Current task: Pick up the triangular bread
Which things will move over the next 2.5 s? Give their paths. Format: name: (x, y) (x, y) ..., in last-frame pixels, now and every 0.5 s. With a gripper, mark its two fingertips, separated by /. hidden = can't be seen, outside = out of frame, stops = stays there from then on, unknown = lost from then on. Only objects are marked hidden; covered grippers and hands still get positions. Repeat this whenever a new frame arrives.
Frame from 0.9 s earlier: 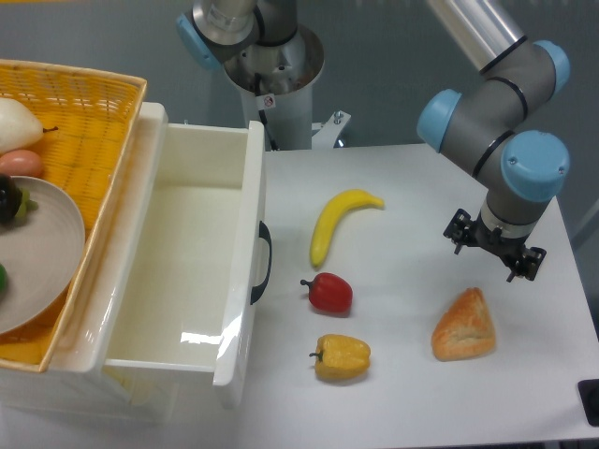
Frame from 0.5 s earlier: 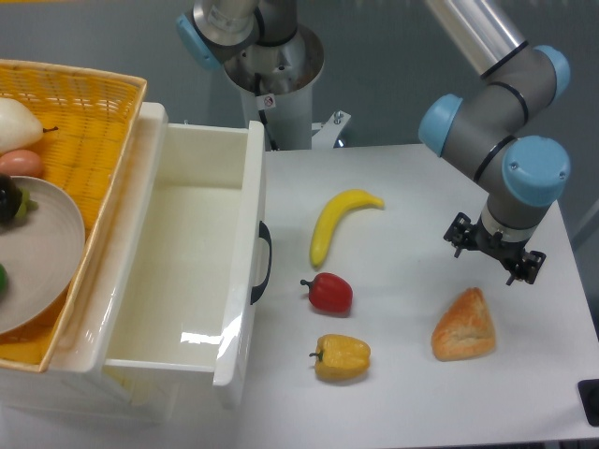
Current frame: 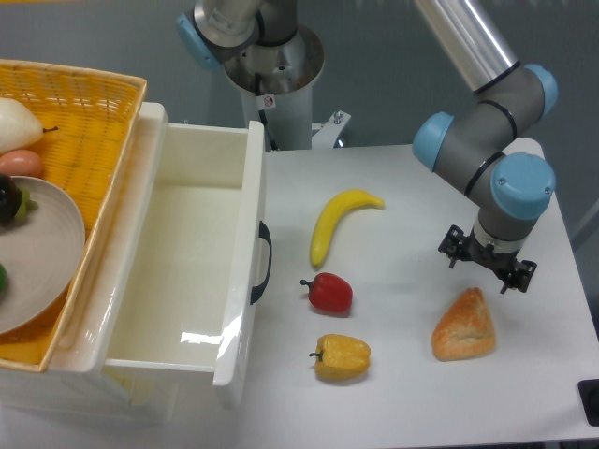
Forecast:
triangular bread: (464, 327) (464, 327) (464, 328) (463, 330) (469, 327) (469, 307)
gripper: (497, 290)/(450, 266) (504, 304)/(456, 282) (493, 315)/(449, 299) (470, 313)/(467, 311) (473, 310)/(473, 310) (477, 288)/(477, 288)

